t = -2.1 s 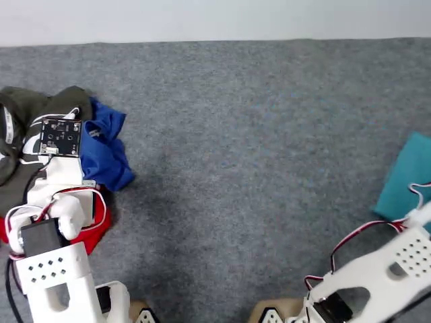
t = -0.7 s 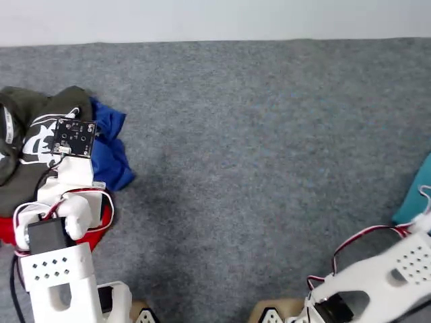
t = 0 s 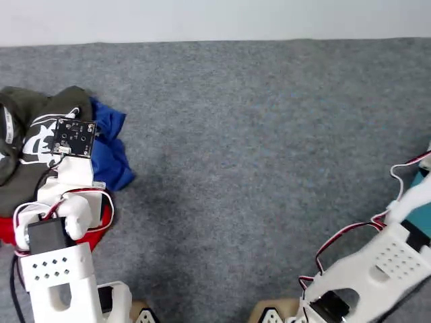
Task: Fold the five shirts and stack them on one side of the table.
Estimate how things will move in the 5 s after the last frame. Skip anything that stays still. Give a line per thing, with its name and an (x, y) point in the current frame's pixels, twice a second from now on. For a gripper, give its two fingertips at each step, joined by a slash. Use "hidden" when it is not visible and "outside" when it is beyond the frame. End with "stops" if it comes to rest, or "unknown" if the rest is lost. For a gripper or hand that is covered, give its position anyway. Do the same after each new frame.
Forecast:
left gripper: (84, 186)/(78, 186) (86, 189)/(80, 188) (87, 191)/(82, 190) (87, 192)/(82, 191) (84, 188)/(79, 187) (71, 175)/(61, 174) (53, 157)/(41, 158) (36, 139)/(21, 142) (19, 121)/(1, 125) (15, 137)/(0, 141) (11, 139)/(5, 141)
right gripper: outside outside outside outside outside (419, 183)/(424, 188) (412, 189)/(417, 194) (403, 197)/(408, 201) (394, 205)/(399, 209) stops

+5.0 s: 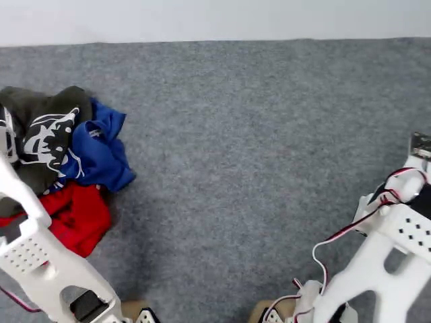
olive green printed T-shirt: (37, 143) (37, 141) (85, 142) (133, 143) (171, 153) (206, 165) (213, 167) stops
left gripper: (11, 139)/(5, 141) (17, 128)/(12, 129) (125, 130)/(120, 129) (233, 133)/(229, 129) (281, 156)/(277, 152) (315, 184)/(310, 179) (291, 146)/(271, 131) (195, 133)/(169, 122) (86, 131)/(57, 127) (71, 147)/(44, 145) (70, 159)/(44, 157)
right gripper: (394, 205)/(399, 209) (394, 205)/(399, 209) (394, 205)/(399, 209) (394, 205)/(399, 209) (392, 208)/(398, 211) (390, 211)/(396, 214) (386, 209)/(392, 212) (336, 188)/(346, 189) (275, 161)/(290, 159) (246, 155)/(266, 150) (248, 158)/(269, 153)

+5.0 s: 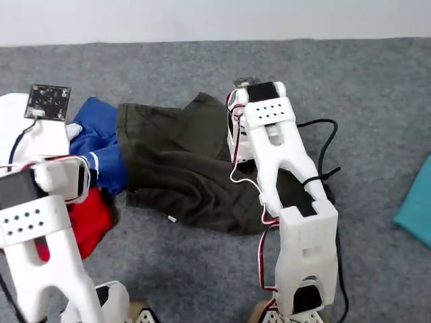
left gripper: (70, 159)/(44, 157) (71, 164)/(45, 162) (72, 166)/(47, 164) (73, 168)/(48, 165) (74, 168)/(49, 166) (75, 169)/(49, 166) (75, 170)/(49, 167) (76, 170)/(51, 166) (85, 170)/(59, 165) (126, 184)/(102, 174) (150, 210)/(126, 192)
right gripper: (248, 158)/(269, 153) (249, 158)/(270, 153) (249, 158)/(270, 153) (249, 158)/(270, 153) (249, 159)/(267, 155) (250, 162)/(261, 160) (252, 161)/(258, 160) (260, 150)/(265, 149) (279, 145)/(285, 145) (302, 149)/(307, 149) (311, 155)/(316, 155)

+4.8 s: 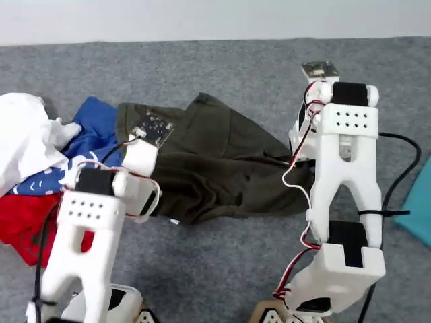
left gripper: (148, 205)/(125, 190) (154, 218)/(127, 194) (151, 211)/(127, 190) (147, 210)/(126, 189) (143, 206)/(128, 191) (143, 204)/(137, 197) (145, 197)/(140, 193) (128, 158)/(122, 154) (102, 120)/(95, 117) (75, 84)/(66, 83) (55, 63)/(44, 63)
right gripper: (312, 152)/(317, 152) (310, 159)/(315, 159) (310, 160)/(315, 160) (310, 160)/(315, 160) (310, 160)/(315, 160) (310, 160)/(315, 160) (310, 160)/(315, 160) (318, 145)/(323, 145) (352, 126)/(358, 125) (392, 106)/(398, 105) (424, 91)/(430, 89)

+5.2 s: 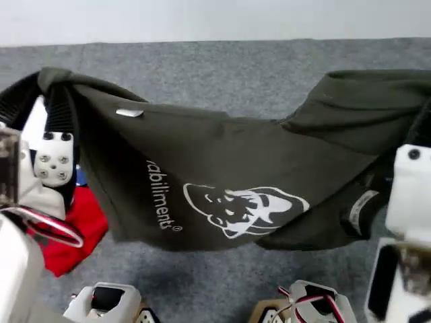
olive green printed T-shirt: (229, 168) (240, 179) (226, 236) (239, 207) (249, 183) (248, 174) (247, 164) (246, 162) (246, 170) (246, 179) (246, 184)
left gripper: (57, 78)/(46, 77) (56, 98)/(45, 97) (36, 136)/(22, 133) (88, 121)/(78, 119) (132, 107)/(125, 105) (140, 92)/(134, 89) (149, 77)/(143, 74) (152, 81)/(147, 78) (148, 114)/(143, 111) (144, 147)/(140, 143) (142, 164)/(139, 160)
right gripper: outside outside outside outside (362, 95)/(369, 93) (347, 84)/(354, 81) (332, 72)/(339, 70) (324, 75)/(330, 72) (326, 100)/(331, 96) (328, 124)/(333, 120) (331, 145)/(336, 140)

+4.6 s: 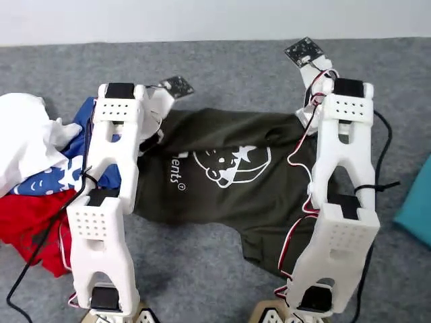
olive green printed T-shirt: (246, 180) (246, 184) (247, 188) (247, 191) stops
left gripper: (143, 153)/(139, 149) (141, 167)/(139, 162) (139, 180)/(138, 175) (139, 188)/(137, 182) (138, 194)/(137, 188) (139, 199)/(138, 194) (139, 205)/(138, 199) (135, 205)/(133, 199) (131, 204)/(129, 190) (128, 188)/(121, 170) (134, 159)/(119, 146)
right gripper: (329, 129)/(333, 125) (332, 148)/(337, 144) (335, 168)/(340, 164) (335, 199)/(339, 194) (331, 206)/(335, 202) (326, 212)/(330, 208) (322, 217)/(326, 213) (322, 217)/(326, 213) (320, 218)/(329, 209) (321, 205)/(336, 192) (320, 178)/(338, 167)

